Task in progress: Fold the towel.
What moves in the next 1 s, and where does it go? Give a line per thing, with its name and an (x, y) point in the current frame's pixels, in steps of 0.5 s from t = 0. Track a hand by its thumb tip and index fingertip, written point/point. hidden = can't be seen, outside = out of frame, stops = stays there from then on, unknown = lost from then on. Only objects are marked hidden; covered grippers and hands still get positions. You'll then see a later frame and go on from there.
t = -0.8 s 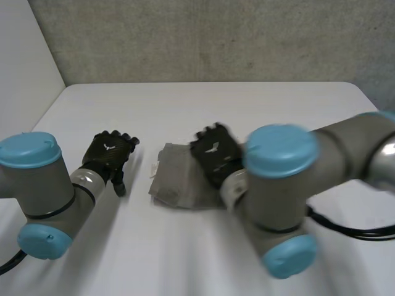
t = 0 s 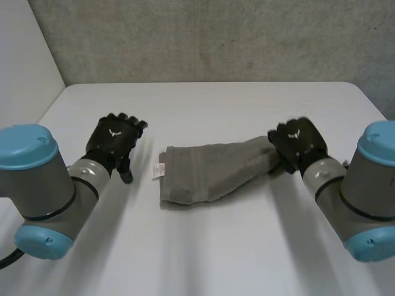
gray towel: (213, 170) (194, 174) (197, 181)
left robot hand: (129, 181)/(145, 125) (142, 139)/(143, 76) (175, 203)/(186, 148)
right robot hand: (278, 156)/(272, 139) (156, 187)/(147, 181) (222, 175)/(211, 155)

